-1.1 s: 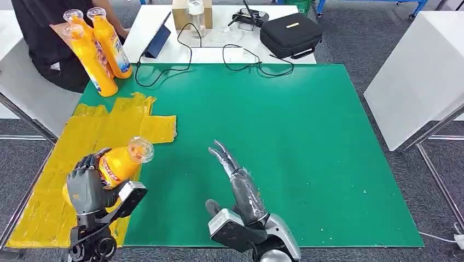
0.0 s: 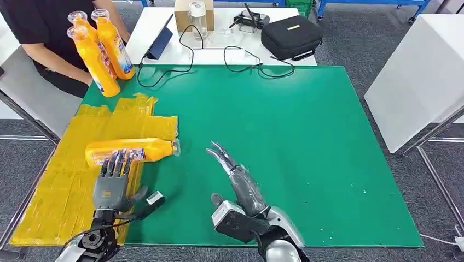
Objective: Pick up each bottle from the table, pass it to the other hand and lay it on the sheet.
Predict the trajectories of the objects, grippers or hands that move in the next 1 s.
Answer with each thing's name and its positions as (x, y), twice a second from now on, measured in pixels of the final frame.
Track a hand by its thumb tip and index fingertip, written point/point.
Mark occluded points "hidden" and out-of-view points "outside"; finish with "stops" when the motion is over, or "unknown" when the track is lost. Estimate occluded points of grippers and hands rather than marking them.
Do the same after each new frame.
orange juice bottle: (130, 151) (131, 145) (108, 126)
left robot hand: (145, 189)/(132, 153) (84, 155)/(71, 138) (143, 150)/(132, 137)
right robot hand: (215, 195)/(207, 150) (230, 183)/(220, 136) (259, 185)/(250, 135)
human hand: outside (104, 108)/(93, 116) (95, 110)/(86, 134)

